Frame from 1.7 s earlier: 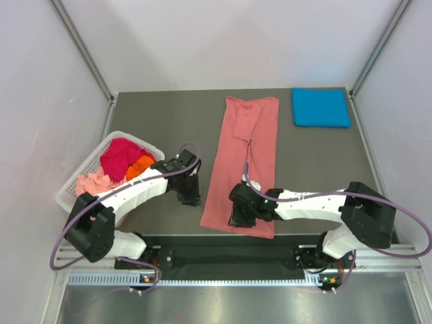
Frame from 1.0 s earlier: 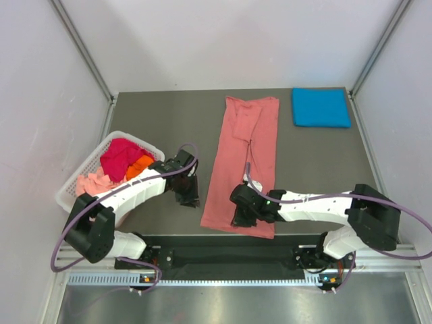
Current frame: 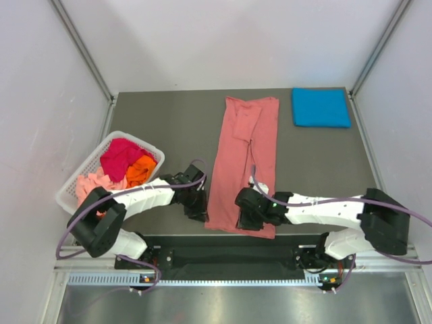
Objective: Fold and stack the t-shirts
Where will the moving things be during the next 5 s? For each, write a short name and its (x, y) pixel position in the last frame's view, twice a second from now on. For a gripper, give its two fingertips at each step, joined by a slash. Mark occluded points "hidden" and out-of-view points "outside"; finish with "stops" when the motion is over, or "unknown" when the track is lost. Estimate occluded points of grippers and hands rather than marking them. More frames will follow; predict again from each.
robot's left gripper: (205, 220)/(208, 220) (234, 214)/(237, 214) (242, 222)/(247, 222) (242, 223)/(242, 223) (241, 220)/(241, 220) (237, 223)/(237, 223) (236, 224)/(236, 224) (234, 213)/(240, 214) (207, 213)/(214, 213) (202, 222)/(209, 222) (203, 225)/(207, 225)
robot's right gripper: (237, 225)/(242, 226) (256, 209)/(259, 210) (273, 212)/(276, 213) (274, 213)/(277, 214) (275, 216)/(278, 217) (272, 226)/(275, 228) (270, 229)/(271, 229) (269, 230)/(273, 231) stops

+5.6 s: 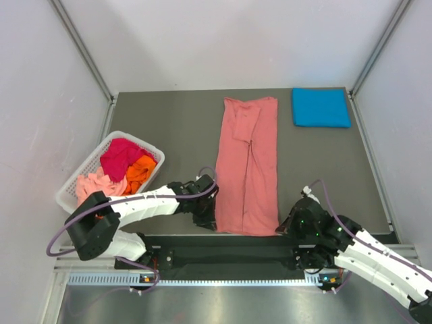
salmon pink t-shirt: (248, 168) (249, 157) (248, 146) (248, 140) (248, 139) (248, 138) (248, 138) (248, 138) (248, 140) (248, 145) (249, 147)
robot's left gripper: (216, 228)/(216, 228) (226, 197)/(226, 197) (232, 151)/(232, 151) (224, 138)/(224, 138) (225, 134)/(225, 134) (225, 131)/(225, 131) (215, 130)/(219, 129) (209, 159)/(214, 157) (216, 167)/(218, 166) (216, 179)/(216, 179) (209, 172)/(212, 172)
robot's right gripper: (277, 230)/(277, 230) (271, 205)/(271, 205) (265, 165)/(265, 165) (269, 144)/(269, 144) (273, 144)/(273, 144) (274, 141)/(274, 141) (274, 130)/(278, 132) (275, 163)/(280, 165) (275, 175)/(276, 175) (283, 184)/(283, 184) (285, 187)/(289, 188)

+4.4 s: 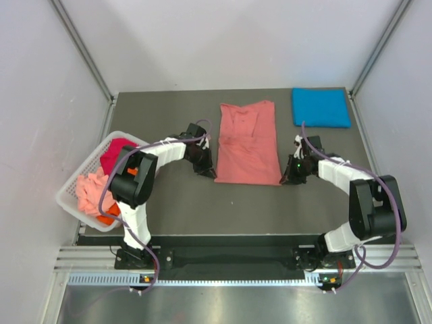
salmon pink t-shirt: (248, 144) (249, 146) (250, 148) (250, 148) (250, 148) (250, 148) (250, 148) (249, 152) stops
robot's left gripper: (216, 176)/(216, 176) (207, 178)/(210, 178) (228, 151)/(231, 150) (224, 145)/(226, 144) (216, 145)/(222, 143) (216, 182)/(222, 182) (219, 188)/(219, 188) (217, 192)/(217, 192) (217, 195)/(217, 195) (217, 188)/(217, 188) (215, 142)/(215, 142)
robot's right gripper: (282, 182)/(282, 182) (285, 190)/(288, 191) (274, 147)/(276, 147) (275, 144)/(275, 144) (279, 139)/(281, 140) (280, 174)/(284, 175) (282, 190)/(282, 190) (286, 190)/(286, 190) (293, 192)/(293, 192) (298, 185)/(298, 185) (287, 140)/(287, 140)

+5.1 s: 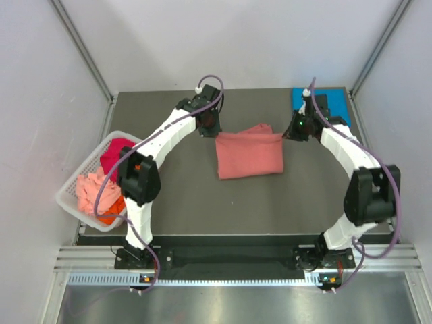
salmon pink t-shirt: (250, 153) (248, 145) (246, 139) stops
robot's left gripper: (215, 136)/(215, 136) (212, 125)/(212, 125) (215, 115)/(217, 115) (208, 120)/(211, 119) (219, 155)/(222, 155) (221, 129)/(224, 128) (224, 119)/(227, 118) (210, 114)/(214, 112) (227, 131)/(231, 130) (220, 135)/(225, 134) (224, 134)/(228, 133)
robot's right gripper: (285, 137)/(285, 137) (272, 121)/(272, 121) (275, 116)/(276, 116) (280, 115)/(282, 116) (268, 149)/(270, 150) (269, 138)/(270, 138) (268, 123)/(269, 123) (280, 116)/(281, 118) (279, 119)/(283, 122) (282, 125)/(288, 128) (273, 111)/(281, 113)

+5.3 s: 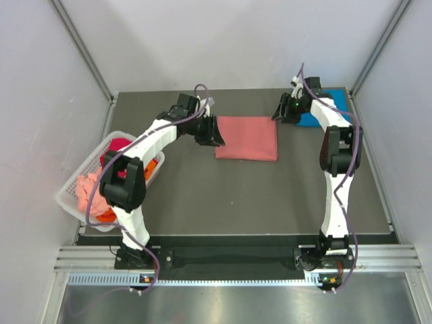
salmon pink t-shirt: (246, 138) (246, 138) (251, 135) (257, 130) (276, 122) (294, 114) (311, 107) (317, 106) stops
robot's left gripper: (220, 145)/(225, 144) (211, 153)/(223, 153) (205, 150)/(218, 152) (204, 150)/(218, 152) (201, 151)/(217, 152) (201, 153)/(217, 154) (200, 153)/(217, 154) (200, 154)/(217, 155) (200, 155)/(217, 155) (196, 140)/(213, 141) (182, 140)/(202, 142)
robot's right gripper: (272, 120)/(280, 122) (270, 125)/(278, 127) (270, 126)/(271, 126) (279, 111)/(279, 111) (298, 96)/(298, 96) (316, 90)/(316, 90) (331, 81)/(331, 81) (339, 77)/(339, 77) (342, 88)/(352, 88) (322, 74)/(347, 78) (305, 140)/(327, 143)

